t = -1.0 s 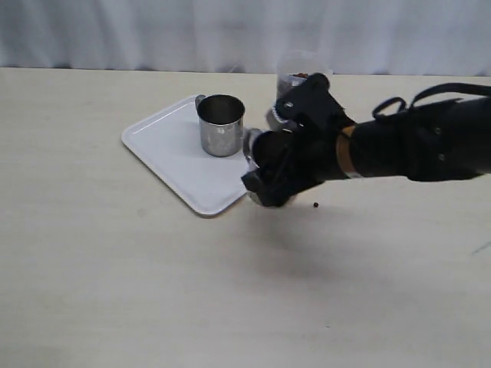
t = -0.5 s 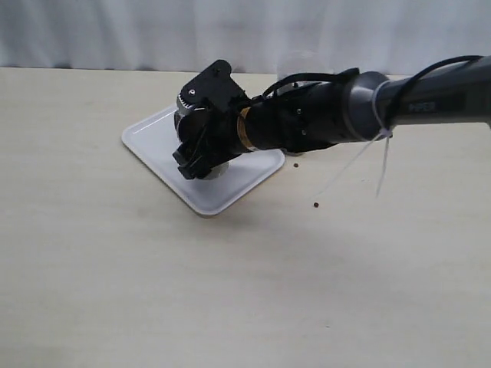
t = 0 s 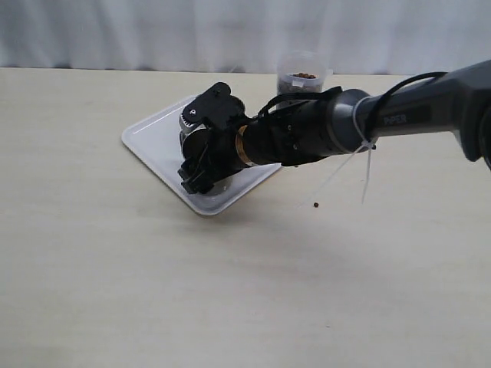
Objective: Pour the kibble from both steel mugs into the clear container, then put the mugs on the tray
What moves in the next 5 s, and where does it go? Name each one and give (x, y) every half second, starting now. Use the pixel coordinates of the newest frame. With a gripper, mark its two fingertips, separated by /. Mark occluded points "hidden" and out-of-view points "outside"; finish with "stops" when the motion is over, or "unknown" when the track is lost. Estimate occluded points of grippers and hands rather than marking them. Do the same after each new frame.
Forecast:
robot's right gripper: (184, 170)/(209, 146) (175, 121)/(211, 97) (333, 158)/(336, 156) outside outside outside outside outside outside outside outside

